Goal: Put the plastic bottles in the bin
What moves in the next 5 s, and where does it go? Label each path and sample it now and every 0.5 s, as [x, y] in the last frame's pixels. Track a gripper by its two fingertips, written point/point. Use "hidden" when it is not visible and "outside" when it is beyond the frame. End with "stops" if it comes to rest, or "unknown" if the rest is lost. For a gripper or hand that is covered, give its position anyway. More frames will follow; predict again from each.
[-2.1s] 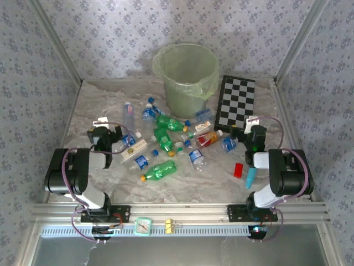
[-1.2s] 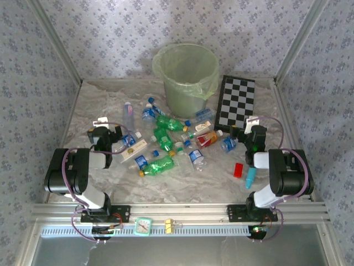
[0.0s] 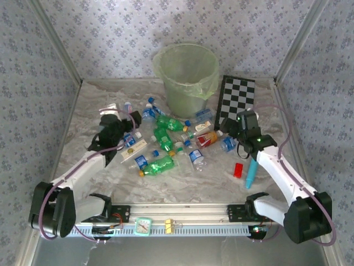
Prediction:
clear bottle with blue label and white cap: [225, 146] [225, 146] [226, 147] [227, 143] [218, 123] [200, 94] [183, 65] hidden hidden hidden hidden
robot's left gripper: [118, 118]/[135, 112] [124, 121]/[142, 116] [112, 125]/[129, 117] [112, 126]/[129, 118] [98, 129]/[111, 116] [102, 132]/[113, 119] [109, 129]/[124, 118] [112, 131]/[128, 120] [109, 130]/[124, 119] [109, 124]/[126, 114] [119, 127]/[135, 120]
robot's right gripper: [226, 124]/[244, 133] [224, 138]/[238, 152] [220, 141]/[231, 154] [221, 143]/[228, 152] [223, 109]/[233, 115] [203, 63]/[214, 65] [178, 69]/[188, 69] [175, 72]/[192, 70] [179, 62]/[200, 60] [197, 82]/[220, 80] [214, 113]/[235, 116]

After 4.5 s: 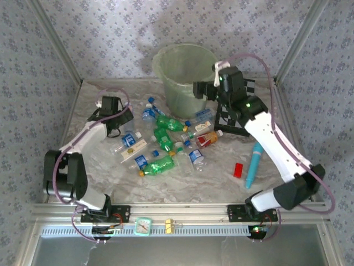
clear bottle with lavender and red label: [128, 117] [128, 117] [128, 116] [126, 112] [124, 109] [125, 89] [148, 61] [178, 52] [186, 59] hidden hidden
robot's left gripper: [110, 124]/[127, 114] [119, 127]/[136, 120] [121, 126]/[138, 121] [122, 128]/[136, 124] [123, 124]/[131, 122] [118, 100]/[126, 97] [146, 71]/[154, 71] [181, 63]/[188, 64] [181, 73]/[190, 74] [179, 73]/[193, 74] [177, 67]/[192, 70]
robot's right gripper: [198, 84]/[220, 83] [214, 114]/[235, 117] [217, 118]/[238, 124] [222, 119]/[242, 125] [222, 119]/[241, 126] [218, 124]/[237, 130] [214, 127]/[233, 132] [218, 128]/[237, 134] [223, 130]/[243, 137] [224, 130]/[243, 137] [221, 130]/[238, 139]

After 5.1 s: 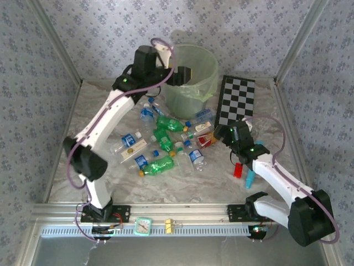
bottle with red and orange label: [207, 139] [207, 139] [207, 140] [207, 140] [207, 141] [206, 141] [206, 141] [216, 130] [223, 96] [209, 74] [186, 69]
robot's left gripper: [173, 68]/[189, 71] [143, 101]/[163, 103] [132, 128]/[150, 122] [133, 123]/[150, 117] [131, 124]/[149, 117] [131, 124]/[149, 117] [130, 124]/[148, 117] [126, 123]/[144, 115] [119, 124]/[136, 115] [120, 126]/[137, 117] [124, 124]/[141, 116]
robot's right gripper: [220, 131]/[236, 140] [210, 134]/[225, 145] [206, 130]/[219, 141] [204, 130]/[215, 140] [204, 130]/[214, 140] [204, 133]/[214, 142] [204, 134]/[212, 140] [212, 124]/[219, 130] [222, 91]/[232, 95] [203, 52]/[214, 53] [178, 56]/[188, 56]

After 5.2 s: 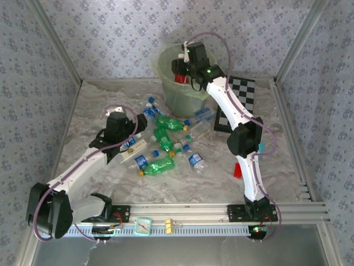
clear bottle with blue label and white cap: [148, 118] [148, 118] [148, 118] [148, 118] [148, 118] [148, 118] [148, 118] [147, 118] [144, 115] [136, 102] [141, 73]
robot's left gripper: [125, 125]/[142, 118] [125, 125]/[142, 119] [126, 125]/[143, 119] [130, 118]/[148, 112] [136, 122]/[153, 117] [138, 124]/[155, 119] [138, 125]/[154, 122] [139, 126]/[152, 124] [137, 126]/[148, 124] [130, 109]/[141, 106] [137, 80]/[148, 80]
robot's right gripper: [176, 64]/[186, 64] [174, 68]/[188, 67] [173, 59]/[193, 58] [185, 73]/[206, 71] [202, 99]/[223, 98] [208, 109]/[229, 109] [208, 109]/[228, 110] [208, 109]/[229, 110] [208, 109]/[229, 110] [204, 111]/[224, 112] [204, 112]/[224, 113]

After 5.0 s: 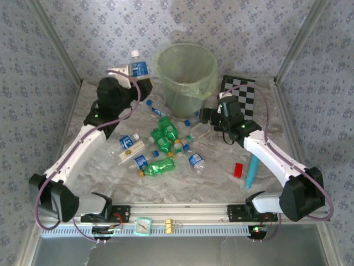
clear bottle with blue label and white cap: [141, 73] [168, 55] [186, 64] [187, 77] [188, 86] [189, 88] [189, 88] [189, 88] [189, 88] [188, 87] [186, 85]
clear bottle with blue label and blue cap: [195, 159] [195, 159] [195, 159] [195, 159] [195, 159] [195, 159] [196, 160] [198, 162] [199, 166] [201, 170] [201, 170]
robot's left gripper: [137, 80]/[149, 79] [164, 60]/[175, 61] [181, 71]/[191, 72] [179, 72]/[195, 74] [167, 67]/[186, 71] [139, 91]/[159, 91] [131, 123]/[149, 118] stops
robot's right gripper: [204, 112]/[224, 113] [206, 114]/[226, 115] [207, 114]/[227, 115] [207, 114]/[227, 116] [203, 119]/[221, 123] [198, 125]/[215, 132] [194, 124]/[211, 130] [193, 126]/[210, 133] [196, 126]/[208, 133] [198, 126]/[207, 132] [191, 120]/[199, 125]

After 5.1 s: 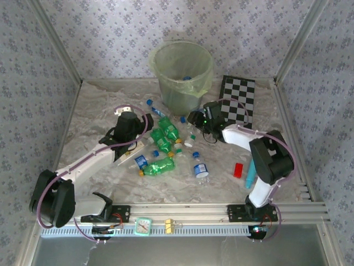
clear bottle with green neck band and white label: [195, 130] [195, 106] [195, 82] [195, 58] [185, 62] [178, 68] [179, 75] stops
robot's left gripper: [130, 123]/[148, 117] [131, 124]/[148, 117] [131, 123]/[149, 116] [126, 124]/[144, 117] [122, 127]/[139, 119] [121, 128]/[138, 120] [121, 129]/[138, 121] [128, 127]/[145, 120] [133, 124]/[149, 117] [129, 123]/[146, 116] [124, 127]/[141, 120]
robot's right gripper: [190, 117]/[198, 123] [207, 108]/[216, 112] [219, 69]/[230, 72] [190, 40]/[201, 41] [172, 52]/[182, 50] [169, 60]/[184, 57] [167, 57]/[186, 52] [188, 80]/[209, 77] [202, 111]/[219, 119] [197, 112]/[208, 124] [198, 109]/[204, 123]

